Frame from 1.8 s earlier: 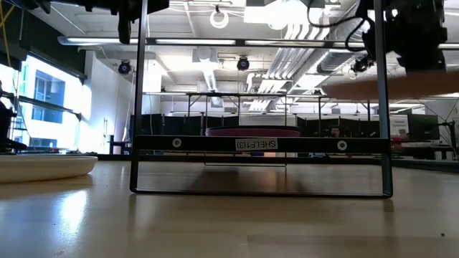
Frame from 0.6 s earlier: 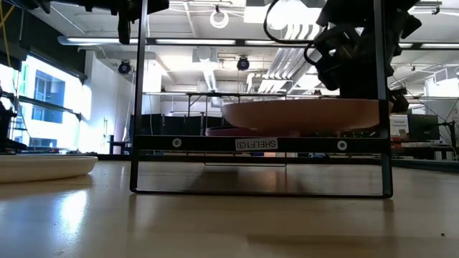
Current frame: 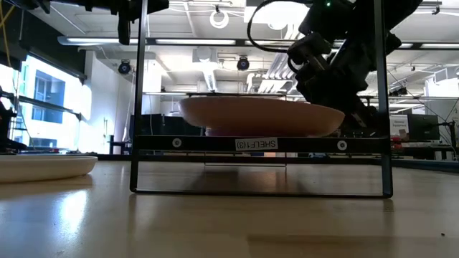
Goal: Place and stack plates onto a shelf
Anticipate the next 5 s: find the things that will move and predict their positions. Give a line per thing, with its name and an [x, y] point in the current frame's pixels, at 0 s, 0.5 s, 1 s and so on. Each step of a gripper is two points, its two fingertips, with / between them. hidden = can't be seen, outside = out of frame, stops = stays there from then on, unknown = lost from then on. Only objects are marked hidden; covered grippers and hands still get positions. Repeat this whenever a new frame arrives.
robot's left gripper: [169, 5]/[169, 3] [169, 5]/[169, 3] [169, 5]/[169, 3] [169, 3]/[169, 2] [169, 7]/[169, 6] [169, 7]/[169, 5] [169, 7]/[169, 5] [169, 7]/[169, 6] [135, 78]/[140, 74] [81, 128]/[81, 126] [82, 154]/[76, 156]
robot's right gripper: [310, 130]/[310, 130] [314, 136]/[314, 137] [307, 105]/[318, 120] [296, 20]/[300, 38] [290, 9]/[290, 17] [290, 14]/[290, 14] [310, 8]/[310, 8] [309, 30]/[309, 30] [308, 26]/[308, 26] [308, 28]/[308, 28] [309, 32]/[309, 32]

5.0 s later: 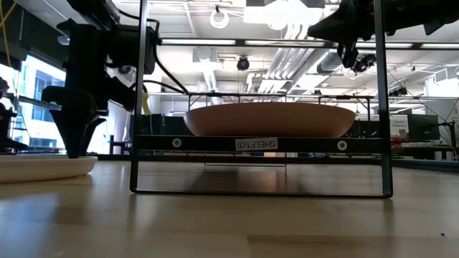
white plate: [27, 168] [28, 166] [67, 133] [120, 78] [178, 69] [222, 74] [266, 73] [269, 79] [272, 89] hidden hidden
robot's left gripper: [82, 154]/[76, 156] [81, 166]/[75, 169] [76, 136]/[76, 136] [121, 73]/[121, 73] [153, 74]/[153, 74] [194, 85]/[194, 85] [227, 93]/[227, 93] [232, 97]/[232, 97] [233, 100]/[233, 100] [232, 100]/[233, 99] [231, 89]/[236, 83]

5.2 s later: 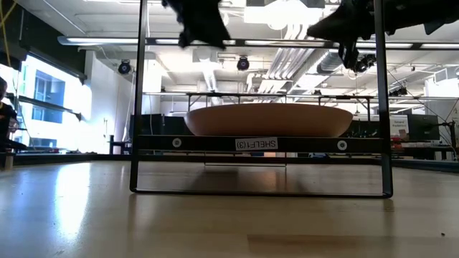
robot's left gripper: [224, 52]/[228, 46] outside outside outside outside outside outside [116, 15]/[116, 15] [121, 47]/[121, 47] [122, 65]/[122, 65] [122, 65]/[122, 65]
robot's right gripper: [309, 34]/[309, 34] [307, 20]/[307, 20] [307, 17]/[307, 17] [307, 17]/[307, 17] [307, 17]/[307, 17] [307, 19]/[307, 19] [307, 23]/[307, 23] [308, 27]/[308, 27] [309, 30]/[309, 30] [314, 27]/[314, 27] [347, 46]/[347, 46]

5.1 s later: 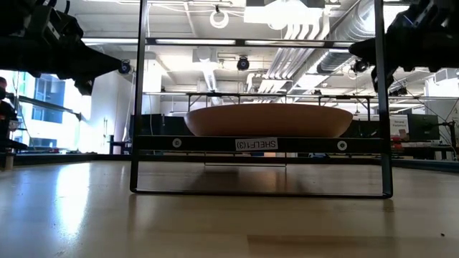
robot's right gripper: [351, 48]/[351, 48] [357, 67]/[357, 67] stops

